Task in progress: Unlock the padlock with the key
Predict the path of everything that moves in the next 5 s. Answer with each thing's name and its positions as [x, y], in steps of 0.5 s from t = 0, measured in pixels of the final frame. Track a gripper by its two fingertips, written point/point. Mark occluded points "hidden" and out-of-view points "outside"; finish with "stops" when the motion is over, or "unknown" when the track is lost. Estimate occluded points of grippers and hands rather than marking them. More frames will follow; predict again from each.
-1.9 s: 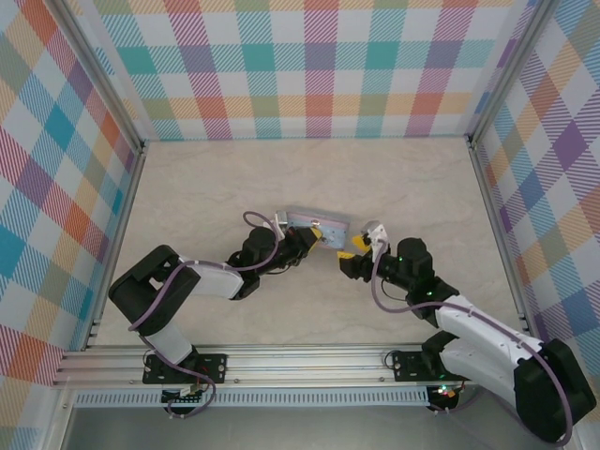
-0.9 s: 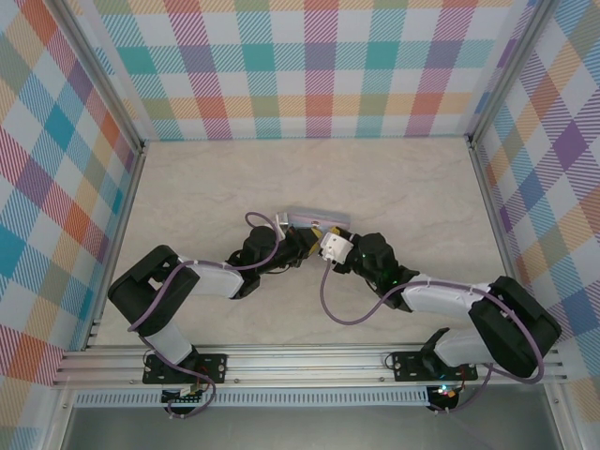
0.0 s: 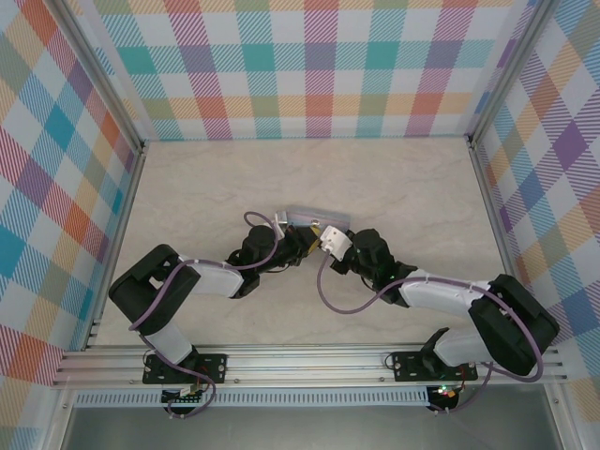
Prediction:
light blue tin box: [318, 229] [321, 226] [321, 224] [320, 225] [320, 226] [320, 228] [319, 228] [311, 225] [303, 221] stops
small blue padlock with key: [316, 233] [316, 236] [316, 241] [316, 246] [316, 251] [316, 256] [316, 256] [315, 253] stops
robot's left gripper: [320, 235]/[320, 234] [320, 238]/[321, 237] [320, 242]/[321, 240] [316, 250]/[316, 249] [307, 258]/[314, 250] [274, 240]/[289, 228] [272, 224]/[294, 213] [281, 225]/[301, 214] [269, 232]/[290, 221] [270, 209]/[292, 198] [290, 202]/[311, 191]
robot's right gripper: [324, 241]/[324, 241] [323, 246]/[323, 246] [322, 252]/[326, 250] [332, 253]/[345, 247] [340, 246]/[355, 241] [338, 246]/[360, 242] [331, 235]/[352, 240] [319, 215]/[339, 218] [312, 201]/[331, 200] [320, 241]/[335, 236] [315, 252]/[327, 249]

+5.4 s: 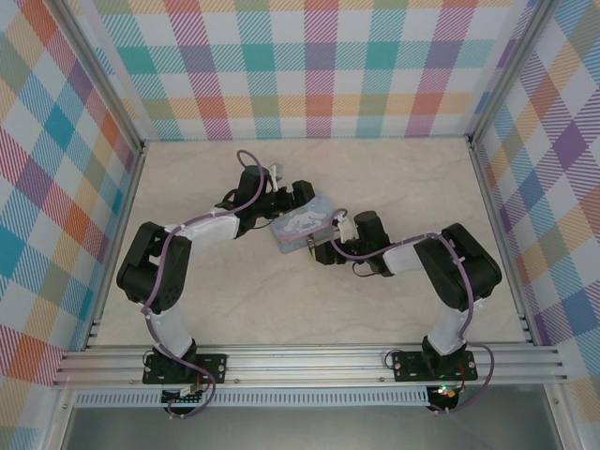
light blue tin box: [303, 221] [303, 222] [304, 222] [305, 224] [306, 226] [306, 226] [304, 225] [301, 225] [298, 227] [286, 219] [275, 212]
small blue padlock with key: [313, 250] [316, 249] [319, 248] [324, 246] [328, 246] [329, 244] [330, 238] [328, 232] [340, 228] [340, 246] [335, 264]
robot's left gripper: [291, 202]/[312, 192] [291, 202]/[312, 190] [291, 202]/[312, 190] [290, 210]/[310, 199] [298, 210]/[320, 201] [309, 228]/[332, 219] [310, 229]/[331, 221] [311, 229]/[331, 220] [306, 231]/[326, 221] [274, 218]/[293, 206] [265, 210]/[287, 198]
robot's right gripper: [313, 252]/[323, 248] [311, 250]/[318, 247] [314, 251]/[317, 249] [327, 248]/[328, 247] [330, 246]/[332, 246] [330, 246]/[332, 246] [330, 237]/[332, 237] [326, 230]/[328, 230] [337, 224]/[339, 224] [353, 250]/[355, 250] [331, 263]/[332, 263]

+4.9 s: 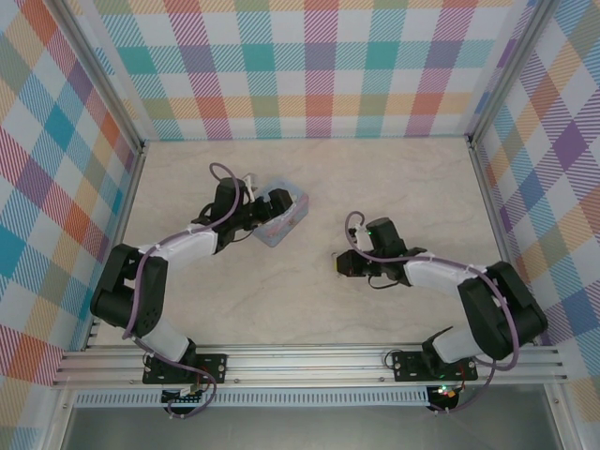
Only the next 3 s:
robot's left gripper: [268, 211]/[289, 199] [247, 202]/[270, 192] [225, 215]/[252, 205] [183, 236]/[213, 220] [161, 246]/[193, 230] [173, 243]/[205, 233] [189, 231]/[220, 227]
robot's right gripper: [336, 265]/[338, 265] [325, 267]/[327, 267] [331, 255]/[342, 255] [370, 226]/[401, 226] [401, 235]/[432, 239] [395, 220]/[424, 220] [393, 219]/[423, 218]

